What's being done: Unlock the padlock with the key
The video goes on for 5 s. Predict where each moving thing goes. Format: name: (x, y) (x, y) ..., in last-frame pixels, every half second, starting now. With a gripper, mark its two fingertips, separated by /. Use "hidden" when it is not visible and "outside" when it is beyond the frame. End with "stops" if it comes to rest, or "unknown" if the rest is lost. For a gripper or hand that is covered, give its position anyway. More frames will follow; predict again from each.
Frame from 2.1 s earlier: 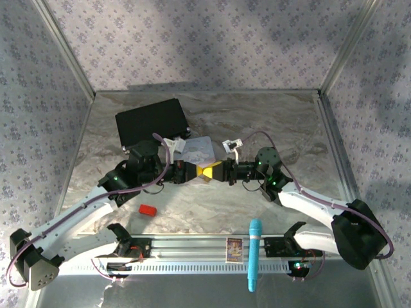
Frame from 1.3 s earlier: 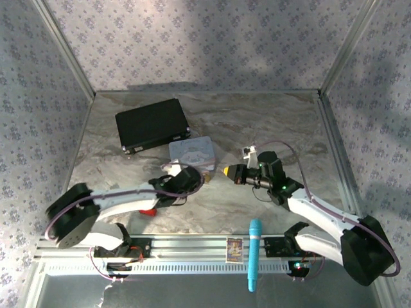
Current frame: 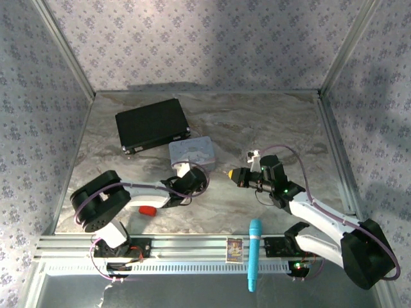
brass padlock: (206, 177) (206, 178) (205, 179) (204, 179) (200, 179) (197, 179) (197, 179) (197, 179) (198, 178) (198, 178) (201, 180)
robot's left gripper: (191, 181)/(201, 177) (201, 180)/(205, 178) (204, 178)/(206, 177) (199, 180)/(201, 179) (198, 180)/(198, 179) (197, 180)/(198, 179) (197, 180)/(198, 179) (198, 180)/(198, 179) stops
robot's right gripper: (230, 173)/(230, 173) (230, 173)/(230, 173) (229, 174)/(229, 174) (218, 188)/(218, 188) (210, 185)/(210, 185) (209, 186)/(209, 186) (209, 186)/(209, 186) (208, 187)/(208, 187) (206, 182)/(206, 182) (206, 181)/(206, 181) (207, 181)/(208, 185)

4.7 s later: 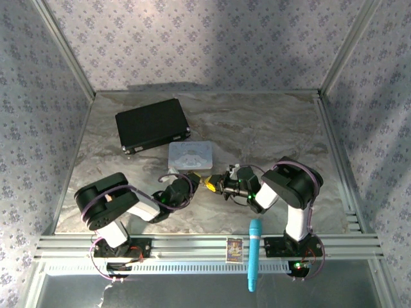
brass padlock: (198, 178) (202, 182) (200, 184) (199, 186) (198, 189) (197, 190) (198, 189) (200, 189) hidden hidden hidden
small key: (205, 183) (209, 187) (205, 191) (203, 192) (201, 194) (201, 194) (202, 194) (203, 196) hidden hidden hidden
robot's left gripper: (199, 178)/(199, 176) (202, 183)/(203, 182) (199, 185)/(200, 184) (198, 186)/(199, 184) (199, 186)/(200, 185) (199, 186)/(200, 185) (200, 187)/(201, 186) (198, 189)/(200, 188) (185, 188)/(188, 187) (185, 191)/(190, 191) (185, 195)/(191, 195)
robot's right gripper: (205, 181)/(205, 181) (211, 183)/(214, 188) (214, 179)/(230, 174) (209, 195)/(215, 186) (204, 193)/(205, 190) (205, 190)/(205, 190) (204, 192)/(208, 187) (207, 165)/(220, 162) (206, 162)/(214, 161) stops

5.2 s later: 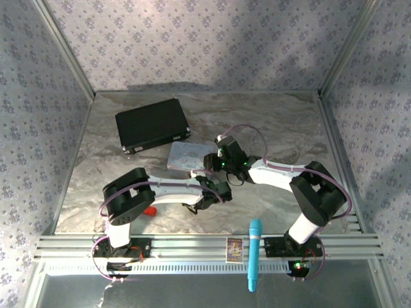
brass padlock: hidden hidden hidden (189, 189) (189, 189) hidden (190, 188) (197, 187) (207, 186) (215, 184) (219, 181)
small key: hidden hidden hidden (187, 198) hidden hidden (191, 200) (197, 198) (207, 196) (215, 194) hidden
blue and pink tin box: (191, 160) (191, 160) (191, 160) (191, 160) (191, 160) (191, 160) (191, 160) (195, 161) (202, 162) (206, 162) (206, 159)
robot's left gripper: (187, 196)/(191, 196) (187, 195)/(194, 196) (174, 186)/(199, 185) (155, 179)/(175, 170) (156, 185)/(175, 176) (154, 187)/(173, 177) (153, 188)/(172, 178) (157, 168)/(180, 168) (184, 156)/(198, 170) (196, 159)/(206, 173) (199, 158)/(208, 171)
robot's right gripper: (207, 160)/(215, 160) (207, 160)/(215, 160) (209, 161)/(227, 160) (193, 182)/(206, 176) (184, 190)/(195, 187) (186, 193)/(195, 190) (191, 191)/(193, 191) (200, 190)/(201, 190) (215, 190)/(216, 190) (216, 188)/(217, 188) (220, 181)/(220, 181)

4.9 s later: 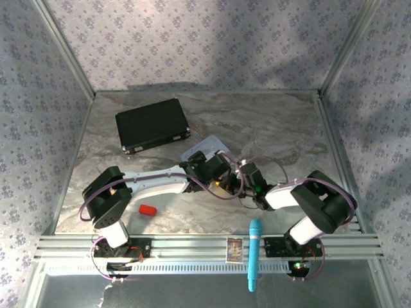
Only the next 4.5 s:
brass padlock: (218, 181) (223, 180) (225, 181) (230, 184) (240, 187) (249, 189) stops
small key: hidden hidden (231, 185) (232, 190) (240, 196) (249, 199) stops
blue and pink tin box: (206, 159) (206, 159) (206, 158) (204, 155) (202, 152) stops
robot's left gripper: (199, 158)/(208, 171) (199, 158)/(208, 170) (199, 158)/(208, 170) (196, 155)/(207, 167) (185, 146)/(201, 161) (173, 145)/(191, 160) (142, 146)/(167, 149) (102, 154)/(124, 147) (107, 153)/(129, 147) (112, 149)/(134, 145)
robot's right gripper: (219, 182)/(219, 182) (222, 177)/(222, 177) (224, 174)/(224, 174) (231, 184)/(231, 184) (245, 192)/(245, 192) (250, 191)/(256, 193) (250, 167)/(272, 169) (288, 152)/(311, 158) (285, 146)/(308, 150) (275, 147)/(297, 149)

